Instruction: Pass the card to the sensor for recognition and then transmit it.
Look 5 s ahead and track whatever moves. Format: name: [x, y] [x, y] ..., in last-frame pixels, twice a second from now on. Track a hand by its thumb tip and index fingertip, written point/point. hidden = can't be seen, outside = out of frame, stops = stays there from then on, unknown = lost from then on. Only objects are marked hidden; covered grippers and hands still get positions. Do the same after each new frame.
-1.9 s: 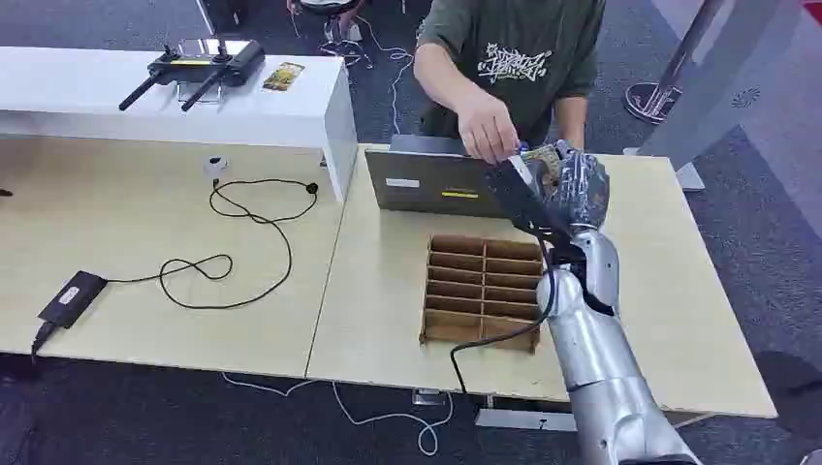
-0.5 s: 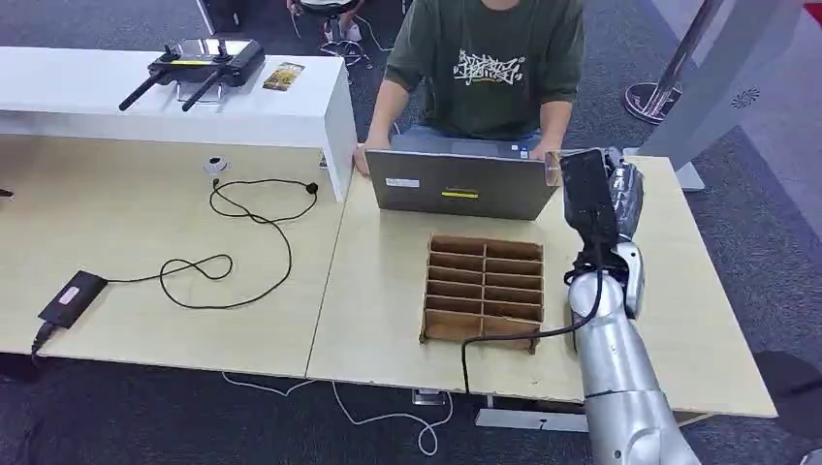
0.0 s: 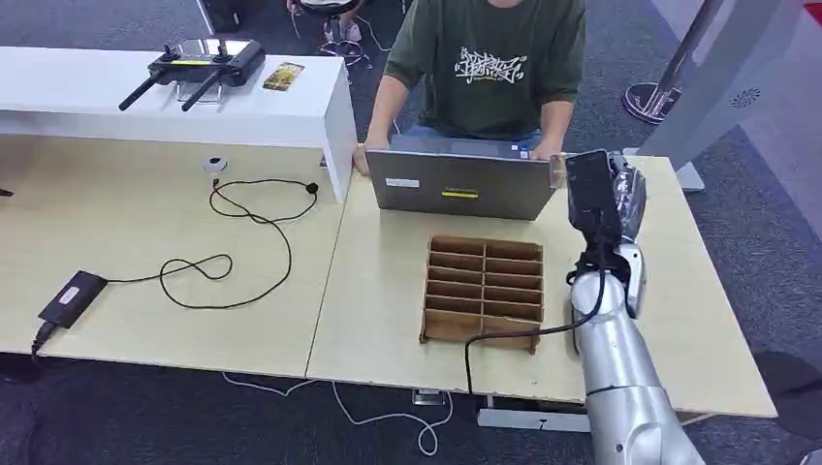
yellow printed card: [573, 170] [596, 171] [618, 201] [639, 232] [651, 258] [647, 270] [638, 275] [632, 288] [625, 302] [610, 307] [604, 306]
robot hand: [583, 172]/[597, 159] [606, 173]/[620, 163] [627, 204]/[642, 196] [649, 235]/[663, 228] [660, 260]/[675, 255] [656, 273]/[670, 267] [647, 277]/[661, 271] [640, 290]/[654, 284] [633, 303]/[646, 299] [618, 308]/[629, 304] [611, 307]/[624, 302]

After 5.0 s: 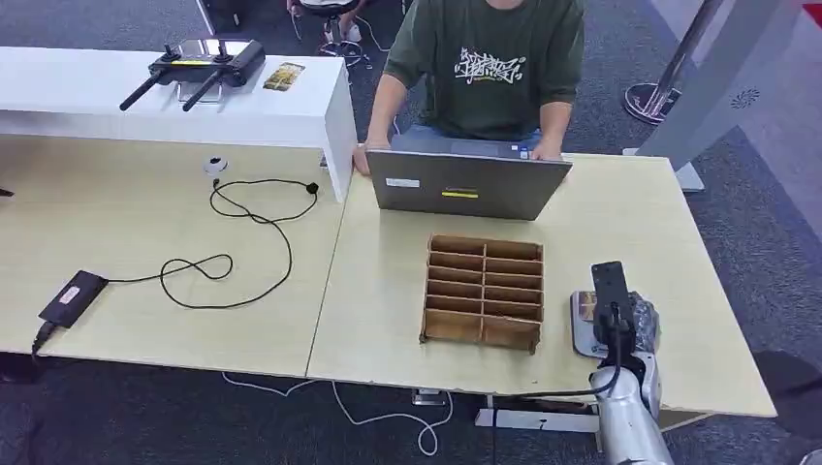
yellow printed card: [604, 306] [605, 307] [614, 317] [623, 321] [631, 302] [651, 289] [667, 274] [681, 263] [699, 257] [694, 249] [674, 222]
robot hand: [611, 307]/[624, 302] [610, 308]/[624, 304] [618, 319]/[633, 316] [626, 324]/[641, 321] [637, 304]/[650, 303] [656, 293]/[669, 289] [665, 279]/[683, 271] [677, 268]/[696, 259] [696, 262]/[715, 255] [691, 254]/[710, 245] [671, 228]/[689, 217]

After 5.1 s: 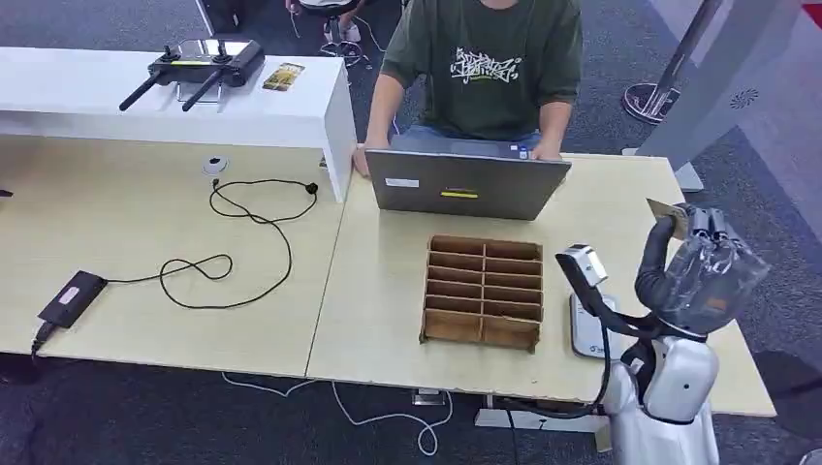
yellow printed card: [669, 216] [633, 202] [591, 185] [556, 168] [535, 148] [519, 126] [516, 124] hidden hidden [479, 107] [406, 87]
robot hand: [667, 222]/[685, 211] [631, 207]/[647, 195] [590, 190]/[604, 179] [556, 173]/[569, 161] [534, 153]/[547, 142] [514, 132]/[524, 119] [507, 129]/[514, 116] [509, 125]/[515, 114] [508, 123]/[512, 110] [504, 143]/[507, 84] [497, 149]/[503, 64]
human hand on the right: [532, 158]/[538, 172] [560, 146]/[567, 157] [570, 142]/[576, 153] [555, 141]/[564, 152] [544, 124]/[554, 139] [529, 115]/[534, 129] [515, 117]/[502, 129] [516, 117]/[501, 127] [516, 116]/[502, 126] [498, 113]/[488, 121] [425, 88]/[422, 98]

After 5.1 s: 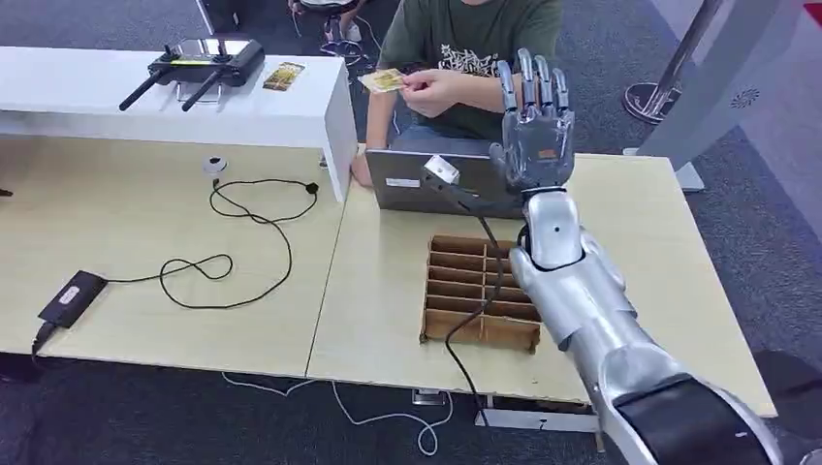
yellow printed card: [381, 81] [320, 82] stops
robot hand: [496, 148]/[502, 62] [520, 145]/[564, 55] [550, 177]/[619, 98] [583, 214]/[677, 147] [594, 246]/[696, 187] [596, 262]/[695, 206] [601, 274]/[694, 218] [608, 279]/[696, 226] [609, 285]/[693, 230] [586, 300]/[654, 237] [543, 319]/[571, 245]
human hand on the right: [403, 80]/[402, 91] [338, 72]/[337, 85] [348, 77]/[351, 94] [476, 114]/[478, 126] [544, 157]/[553, 170] [539, 157]/[546, 171] [534, 158]/[541, 172] stops

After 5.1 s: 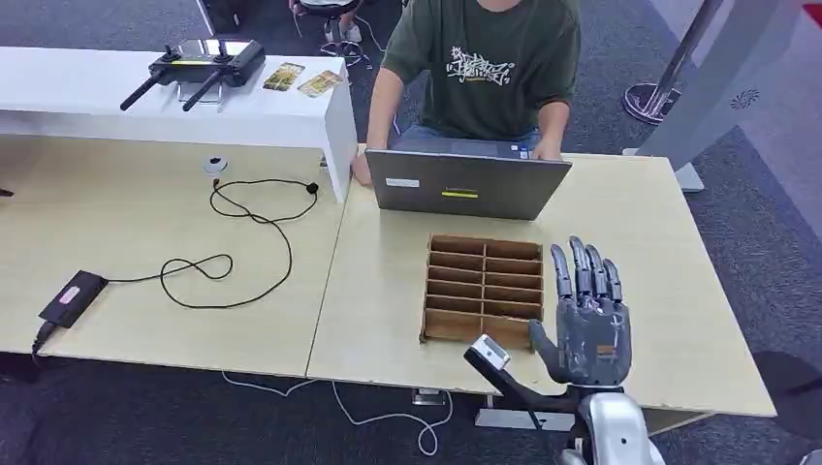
robot hand: [534, 322]/[555, 247] [524, 338]/[535, 263] [514, 355]/[518, 281] [513, 352]/[529, 280] [512, 349]/[540, 278] [512, 348]/[546, 277] [515, 347]/[547, 277] [518, 346]/[551, 277] [524, 343]/[558, 277] [525, 342]/[557, 274] [521, 341]/[551, 274]

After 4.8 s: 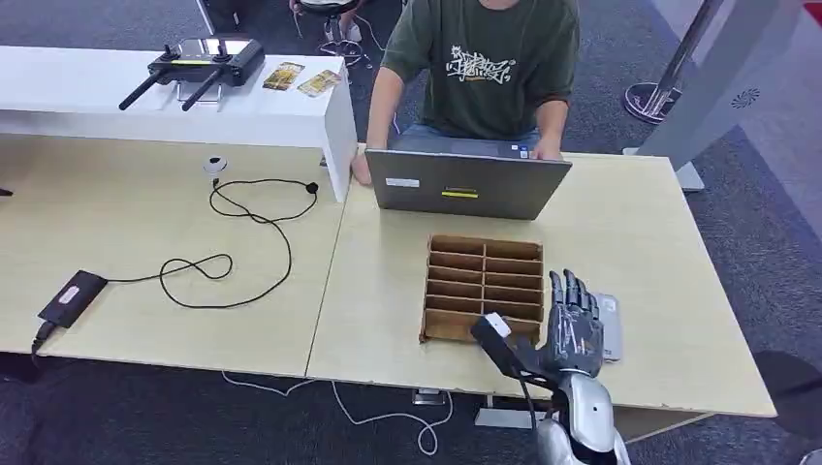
robot hand: [523, 340]/[554, 272] [519, 342]/[548, 276] [520, 352]/[551, 285] [517, 355]/[548, 289] [510, 354]/[538, 287] [505, 350]/[531, 283] [508, 351]/[536, 284] [509, 353]/[537, 284] [507, 347]/[527, 281] [512, 344]/[533, 277] [513, 344]/[533, 276]

